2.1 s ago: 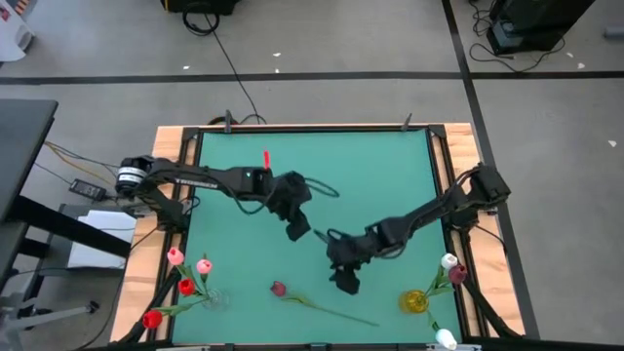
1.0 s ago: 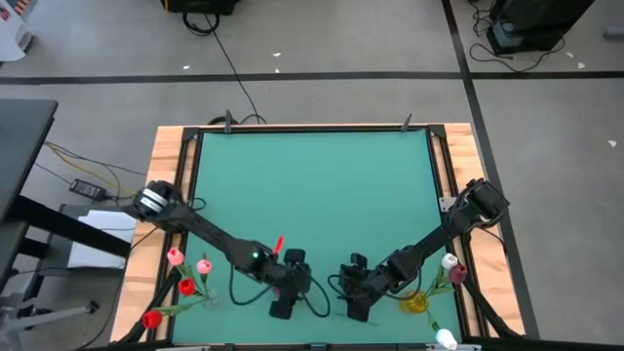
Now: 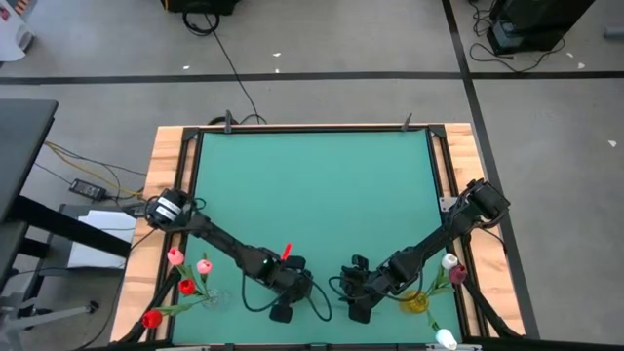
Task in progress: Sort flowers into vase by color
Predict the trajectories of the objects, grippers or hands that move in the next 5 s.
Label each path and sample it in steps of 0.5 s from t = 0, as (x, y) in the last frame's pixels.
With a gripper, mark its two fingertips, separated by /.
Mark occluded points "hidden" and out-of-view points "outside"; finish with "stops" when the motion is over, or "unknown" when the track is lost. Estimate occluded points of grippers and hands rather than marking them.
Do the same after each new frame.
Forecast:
dark purple tulip: (318, 302) (322, 279) (323, 257) (325, 255) (326, 249) (329, 250) (331, 246) (329, 240) (329, 230) (330, 216) (332, 194)
robot's left gripper: (300, 296)/(300, 296) (307, 279)/(307, 280) (308, 258)/(308, 259) (310, 251)/(310, 252) (311, 248)/(311, 249) (321, 248)/(321, 249) (322, 250)/(322, 251) (323, 241)/(324, 243) (321, 237)/(322, 239) (321, 227)/(323, 231) (313, 180)/(318, 187)
robot's right gripper: (340, 300)/(341, 287) (334, 288)/(334, 274) (326, 264)/(325, 253) (328, 262)/(327, 258) (329, 256)/(328, 251) (336, 262)/(334, 258) (338, 259)/(338, 259) (327, 239)/(327, 239) (327, 238)/(327, 238) (329, 233)/(329, 232) (324, 200)/(324, 200)

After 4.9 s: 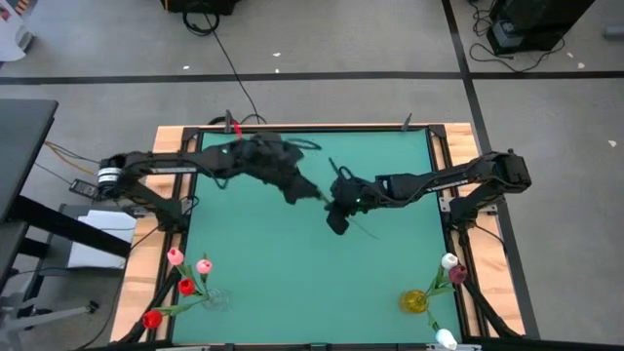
dark purple tulip: (331, 206) (332, 159) (330, 159) (328, 161) (322, 175) (329, 176) (363, 178) (396, 180) (415, 208) (430, 242) (445, 276)
robot's left gripper: (316, 191)/(320, 198) (317, 161)/(320, 170) (324, 141)/(326, 151) (325, 145)/(325, 145) (322, 164)/(322, 164) (322, 163)/(322, 165) (308, 149)/(308, 158) (296, 151)/(295, 159) (295, 155)/(294, 163) stops
robot's right gripper: (326, 210)/(326, 210) (324, 159)/(324, 159) (318, 164)/(318, 164) (317, 176)/(318, 172) (320, 182)/(319, 175) (319, 172)/(319, 172) (347, 150)/(347, 149) (389, 175)/(389, 175) (413, 223)/(413, 223) (432, 256)/(432, 256) (440, 278)/(439, 278)

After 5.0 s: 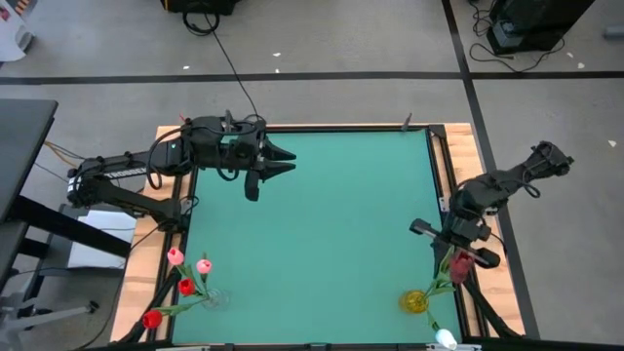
dark purple tulip: (445, 276) (450, 291) (451, 292) (451, 293) (447, 296) stops
dark purple tulip: (441, 286) (441, 290) (437, 290) (439, 290) (424, 308) stops
robot's left gripper: (295, 157)/(295, 166) (295, 158)/(295, 166) (295, 158)/(295, 166) (295, 158)/(295, 166) (295, 158)/(295, 166) (295, 158)/(295, 166) (295, 157)/(295, 166) (296, 144)/(296, 152) (271, 140)/(271, 143) (271, 175)/(271, 176) (243, 174)/(243, 174)
robot's right gripper: (440, 278)/(439, 278) (438, 292)/(437, 292) (443, 296)/(433, 291) (467, 290)/(447, 282) (447, 282)/(429, 270) (402, 232)/(392, 215) (357, 184)/(355, 171) (356, 160)/(357, 156) (372, 176)/(372, 175) (395, 176)/(395, 176) (412, 172)/(412, 172)

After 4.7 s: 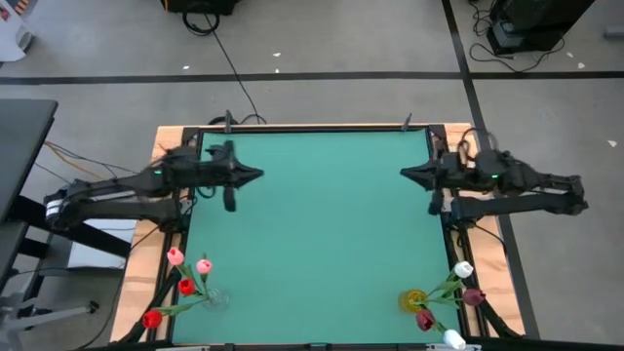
robot's left gripper: (266, 174)/(266, 174) (253, 182)/(253, 182) (251, 188)/(251, 188) (250, 192)/(250, 192) (251, 194)/(251, 194) (247, 198)/(247, 198) stops
robot's right gripper: (399, 172)/(399, 172) (408, 175)/(408, 175) (388, 191)/(388, 191) (390, 193)/(390, 193) (388, 194)/(388, 194) (392, 190)/(392, 190) (390, 190)/(390, 190) (389, 196)/(389, 194) stops

